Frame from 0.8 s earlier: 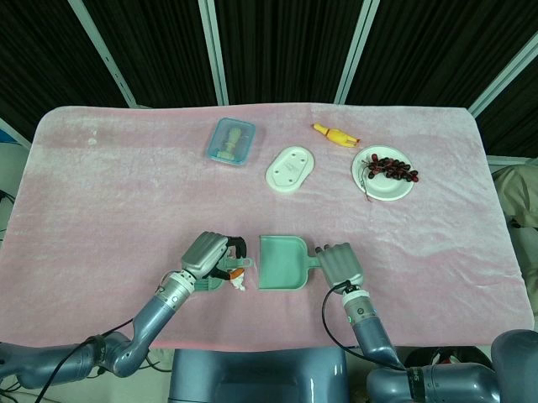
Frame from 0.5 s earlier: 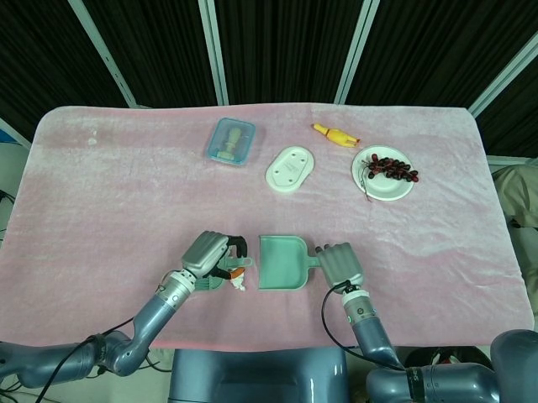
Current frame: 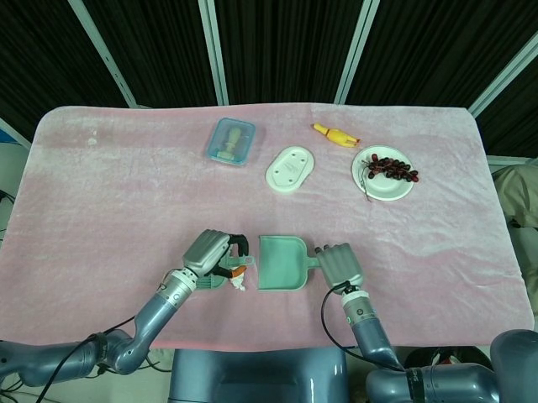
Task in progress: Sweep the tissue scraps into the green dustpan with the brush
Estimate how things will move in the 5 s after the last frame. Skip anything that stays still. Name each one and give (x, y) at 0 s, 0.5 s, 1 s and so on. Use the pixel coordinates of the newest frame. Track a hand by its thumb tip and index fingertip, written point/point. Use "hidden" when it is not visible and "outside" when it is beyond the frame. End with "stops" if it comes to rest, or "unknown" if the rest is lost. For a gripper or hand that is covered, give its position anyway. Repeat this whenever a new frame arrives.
green hand brush: (219, 268) (232, 267) (261, 266) (280, 257) (259, 243) (256, 244) (277, 251) (298, 254) (293, 244) (258, 229) (229, 222)
white tissue scrap: (237, 281) (238, 282) (252, 282) (265, 280) (268, 279) (268, 276) (271, 276) (278, 278) (282, 280) (281, 282) (282, 285)
white tissue scrap: hidden hidden hidden hidden (266, 259) hidden hidden hidden (288, 264) stops
left robot hand: (245, 267)/(246, 254) (260, 267)/(261, 254) (288, 266)/(289, 253) (306, 256)/(306, 243) (286, 243)/(286, 229) (283, 243)/(283, 229) (304, 249)/(304, 236) (327, 253)/(327, 240) (320, 243)/(320, 230) (286, 228)/(286, 214) (257, 221)/(257, 208)

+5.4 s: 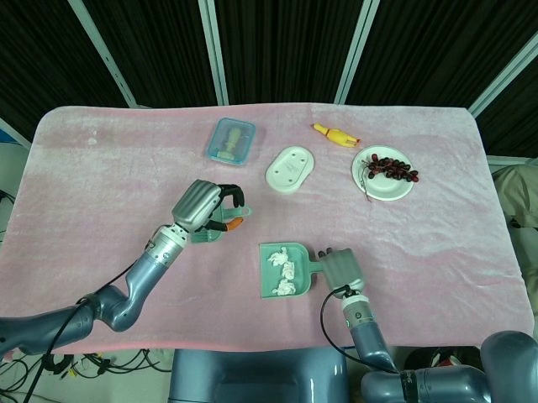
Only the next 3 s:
green hand brush: (214, 220) (205, 223) (175, 232) (155, 252) stops
left robot hand: (242, 219)/(242, 206) (233, 225)/(234, 212) (207, 242)/(211, 230) (186, 262)/(191, 248) (177, 259)/(192, 224) (143, 266)/(152, 218) (108, 284)/(108, 226)
right robot hand: (327, 270)/(320, 253) (329, 271)/(319, 239) (341, 268)/(330, 232) (348, 265)/(336, 228) (361, 266)/(347, 224) (396, 278)/(387, 226) (430, 292)/(427, 237)

